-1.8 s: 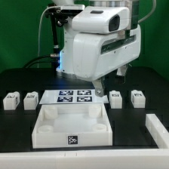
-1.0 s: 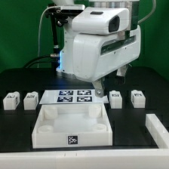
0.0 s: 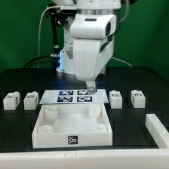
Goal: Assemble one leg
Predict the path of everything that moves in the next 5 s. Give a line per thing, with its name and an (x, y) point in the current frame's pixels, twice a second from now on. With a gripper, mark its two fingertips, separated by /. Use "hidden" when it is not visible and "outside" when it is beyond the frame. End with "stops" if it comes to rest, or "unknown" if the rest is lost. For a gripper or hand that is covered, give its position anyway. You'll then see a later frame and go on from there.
white square tabletop: (72, 126) (73, 126) (74, 126) (76, 126) (76, 126) (85, 130) (109, 133) (119, 136) stops
gripper: (96, 91)/(104, 81) (76, 108)/(74, 97) (71, 115)/(70, 105) (70, 110)/(70, 109) (70, 110)/(70, 109) (79, 114)/(79, 113) (102, 117)/(102, 115) (108, 120)/(108, 119) (108, 122)/(107, 118) (109, 126)/(106, 114) (109, 127)/(105, 114)

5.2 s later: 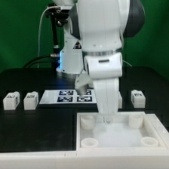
white table leg with tags: (138, 99) (138, 99) (138, 99) (138, 99) (138, 99) (138, 99) (138, 99) (138, 99) (139, 99) (138, 96) (135, 90)
gripper: (108, 126)/(106, 113) (117, 100)/(124, 91) (129, 99)/(148, 92) (133, 95)/(158, 92) (130, 93)/(155, 90) (130, 92)/(154, 90) (130, 96)/(153, 94) (129, 99)/(151, 98) (134, 99)/(145, 98) (135, 99)/(145, 98) (125, 83)/(136, 80)

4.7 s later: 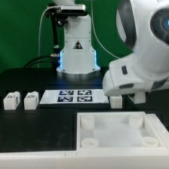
white table leg with tags: (138, 94) (132, 87) (126, 79) (120, 76) (115, 78) (140, 100) (149, 117) (154, 121) (153, 121) stops
gripper: (133, 96)/(144, 94) (121, 74)/(133, 71) (119, 74)/(131, 72) (116, 62)/(131, 60) (106, 64)/(121, 64) (131, 89)/(146, 87) (140, 105)/(155, 103) (145, 108)/(159, 106) (142, 112)/(158, 109) (134, 114)/(165, 109) (134, 114)/(165, 109)

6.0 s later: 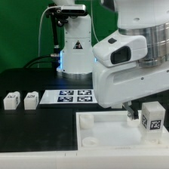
gripper: (137, 117)/(167, 107) (141, 115)/(161, 110) (143, 113)/(159, 114) (155, 114)/(164, 120) (154, 112)/(167, 122) (141, 113)/outside (134, 120)/outside (143, 119)/(161, 118) (149, 116)/(161, 121) (151, 116)/(159, 123) (139, 117)/outside

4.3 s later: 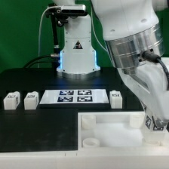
white table leg with tags: (155, 124) (152, 124) (152, 124) (151, 124) (151, 124) stops
gripper: (151, 116)/(158, 123) (144, 115)/(167, 123) (134, 120)/outside (143, 122)/(163, 120) (146, 118)/(159, 122) (153, 118)/(158, 126) (143, 117)/outside (134, 121)/outside (136, 123)/(166, 121) (143, 120)/(157, 124) (148, 119)/(153, 126)

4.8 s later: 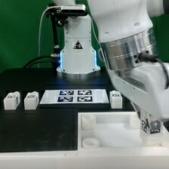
gripper: (145, 120)/(152, 126) (147, 118)/(154, 128) (140, 114)/outside (135, 122)/outside (144, 120)/(161, 120) (147, 118)/(159, 123) (155, 117)/(157, 125) (155, 115)/(159, 127) (143, 113)/(166, 126) (136, 118)/outside (143, 121)/(166, 123)

